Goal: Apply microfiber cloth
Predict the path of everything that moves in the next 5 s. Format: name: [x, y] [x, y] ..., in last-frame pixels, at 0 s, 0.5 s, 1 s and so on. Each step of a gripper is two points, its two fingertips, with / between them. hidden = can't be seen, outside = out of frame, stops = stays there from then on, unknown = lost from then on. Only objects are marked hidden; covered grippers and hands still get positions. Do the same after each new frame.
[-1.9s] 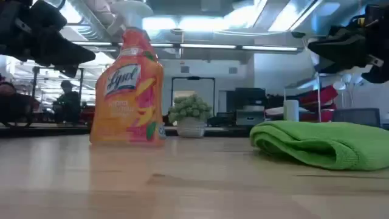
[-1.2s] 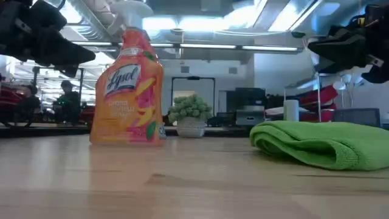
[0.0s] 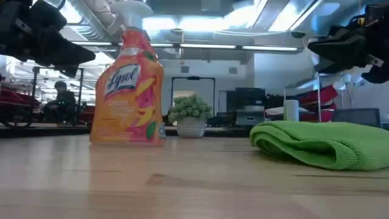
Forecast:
left gripper: [95, 57]/[94, 58] [95, 57]/[94, 58] [95, 57]/[94, 58] [95, 57]/[94, 58] [95, 57]/[94, 58] [98, 58]/[96, 59] [102, 61]/[101, 62] [106, 64]/[105, 65] [106, 61]/[105, 63] [99, 54]/[98, 62] [106, 52]/[100, 67]
right gripper: [308, 46]/[315, 68] [308, 46]/[315, 68] [308, 46]/[315, 68] [305, 50]/[311, 64] [302, 54]/[306, 60] [301, 55]/[303, 58] [300, 54]/[303, 57] [301, 68]/[303, 69] [345, 111]/[342, 110] [371, 137]/[366, 135] [371, 137]/[366, 135]

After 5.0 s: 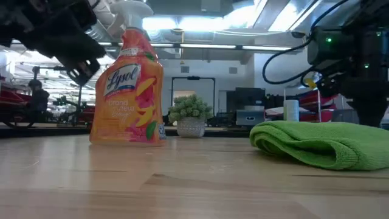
orange Lysol spray bottle: [129, 85] [142, 92] [151, 96] [155, 97] [160, 98] [165, 99] [169, 99] [171, 100] stops
black smartphone: hidden hidden hidden [240, 142] [240, 142] [239, 142] [240, 141] [244, 139] [247, 136] [245, 121] [242, 102]
left gripper: [106, 52]/[100, 67] [134, 81]/[126, 88] [157, 97]/[147, 100] [169, 102]/[158, 104] [177, 117]/[165, 117] [184, 132]/[173, 130] [193, 141]/[182, 138] [204, 142]/[193, 139] [216, 142]/[204, 139] [217, 130]/[207, 129] [208, 82]/[198, 88]
right gripper: [371, 137]/[366, 135] [352, 139]/[347, 136] [307, 139]/[303, 136] [259, 136]/[256, 134] [263, 134]/[260, 132] [266, 131]/[264, 129] [267, 129]/[267, 129] [264, 129]/[266, 132] [260, 128]/[265, 136] [257, 111]/[261, 119] [256, 91]/[259, 95]

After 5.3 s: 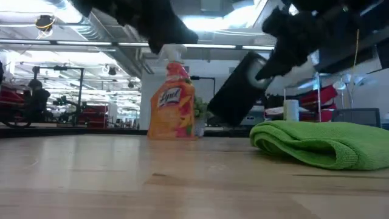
black smartphone: [240, 89] [238, 76] [237, 69] [237, 69] [238, 67] [233, 61] [215, 52] [202, 38] [137, 35] [113, 68] [124, 87]
left gripper: [198, 38]/[188, 51] [205, 30]/[199, 44] [214, 26]/[211, 41] [234, 26]/[230, 41] [233, 34]/[230, 48] [229, 42]/[226, 53] [232, 54]/[226, 54] [216, 54]/[211, 51] [148, 53]/[144, 51] [125, 82]/[121, 80] [137, 100]/[133, 97]
right gripper: [256, 78]/[259, 78] [253, 65]/[256, 65] [252, 58]/[255, 58] [252, 58]/[255, 58] [253, 56]/[256, 56] [248, 50]/[251, 50] [231, 40]/[235, 41] [232, 33]/[234, 33] [231, 57]/[232, 53] [205, 80]/[205, 74] [183, 89]/[184, 85]

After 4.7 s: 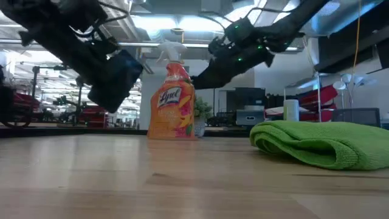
orange Lysol spray bottle: [173, 100] [164, 97] [161, 91] [177, 88] [170, 86] [166, 85] stops
black smartphone: [115, 82] [129, 89] [135, 85] [134, 68] [131, 78] [130, 76] [129, 73] [129, 71] stops
left gripper: [128, 95]/[125, 92] [142, 102]/[138, 99] [149, 97]/[146, 94] [153, 80]/[148, 78] [150, 91]/[146, 89] [149, 90]/[144, 87] [148, 87]/[144, 85] [147, 85]/[143, 83] stops
right gripper: [190, 87]/[191, 81] [179, 89]/[180, 83] [177, 83]/[182, 74] [200, 80]/[203, 77] [185, 84]/[189, 80] [189, 78]/[192, 79] [196, 72]/[199, 72] [203, 66]/[206, 66] [208, 64]/[211, 64] [212, 57]/[214, 57] [214, 47]/[221, 37]

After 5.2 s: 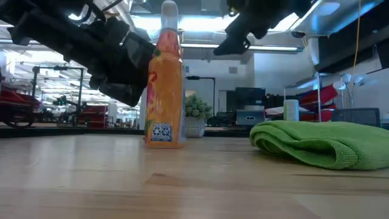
orange Lysol spray bottle: [166, 85] [166, 85] [166, 85] [165, 85] [160, 84] [159, 82] [160, 80] [159, 81] [159, 83] [156, 83] [154, 82]
black smartphone: [127, 69] [128, 52] [127, 41] [134, 46] [145, 46] [147, 44] [147, 44] [146, 43] [146, 43] [143, 40] [137, 38]
left gripper: [146, 83]/[142, 81] [148, 63]/[143, 61] [148, 52]/[143, 51] [153, 58]/[149, 56] [162, 58]/[158, 57] [164, 56]/[160, 54] [164, 55]/[160, 53] [163, 54]/[159, 52] [163, 54]/[159, 52] [160, 51]/[156, 49] [152, 48]/[148, 47]
right gripper: [213, 52]/[225, 32] [200, 19]/[196, 40] [177, 20]/[184, 38] [167, 24]/[176, 43] [146, 20]/[161, 37] [146, 8]/[160, 27] [149, 9]/[161, 27] [149, 12]/[161, 28] [148, 18]/[161, 30] [163, 18]/[169, 30] [195, 29]/[199, 27]

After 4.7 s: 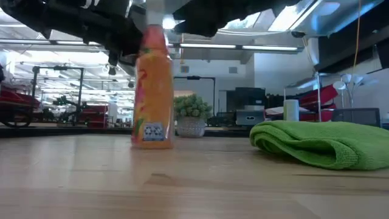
black smartphone: [141, 38] [135, 38] [105, 41] [92, 45] [88, 88] [78, 121] [69, 135] [64, 152] [58, 169] [90, 173] [111, 176]
green microfiber cloth: [325, 145] [325, 145] [325, 145] [325, 145] [317, 145] [309, 143] [308, 143] [310, 143] [312, 142] stops
left gripper: [158, 49]/[154, 47] [148, 47]/[143, 47] [123, 52]/[119, 52] [119, 53]/[114, 59] [123, 94]/[115, 105] [128, 118]/[114, 138] [116, 128]/[101, 151] [92, 149]/[78, 168] [68, 169]/[55, 186] [51, 172]/[32, 178] [31, 171]/[3, 170]
right gripper: [173, 16]/[174, 29] [210, 37]/[216, 26] [302, 72]/[273, 80] [352, 119]/[302, 121] [348, 144]/[297, 136] [335, 146]/[288, 136] [334, 146]/[288, 135] [337, 147]/[292, 136] [340, 148]/[295, 136] stops

